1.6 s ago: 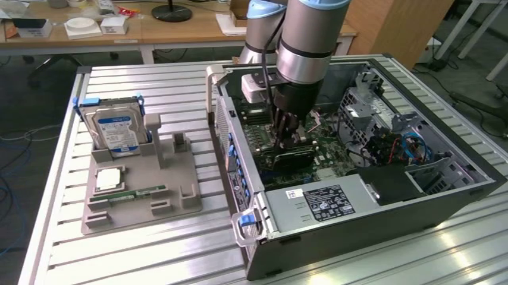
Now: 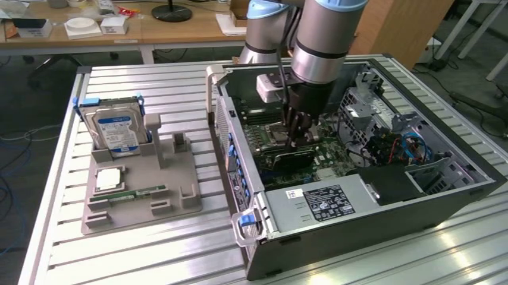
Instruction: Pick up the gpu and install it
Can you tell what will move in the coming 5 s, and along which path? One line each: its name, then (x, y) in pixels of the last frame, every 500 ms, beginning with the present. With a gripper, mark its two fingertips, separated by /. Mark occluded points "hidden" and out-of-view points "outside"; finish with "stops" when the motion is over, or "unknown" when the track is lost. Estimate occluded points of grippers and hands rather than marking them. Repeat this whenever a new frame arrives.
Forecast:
gripper: (290, 150)/(290, 151) (291, 151)/(291, 151) (284, 152)/(284, 152) (280, 152)/(280, 152) (276, 153)/(276, 153) (272, 154)/(272, 154) (269, 155)/(269, 155) stops

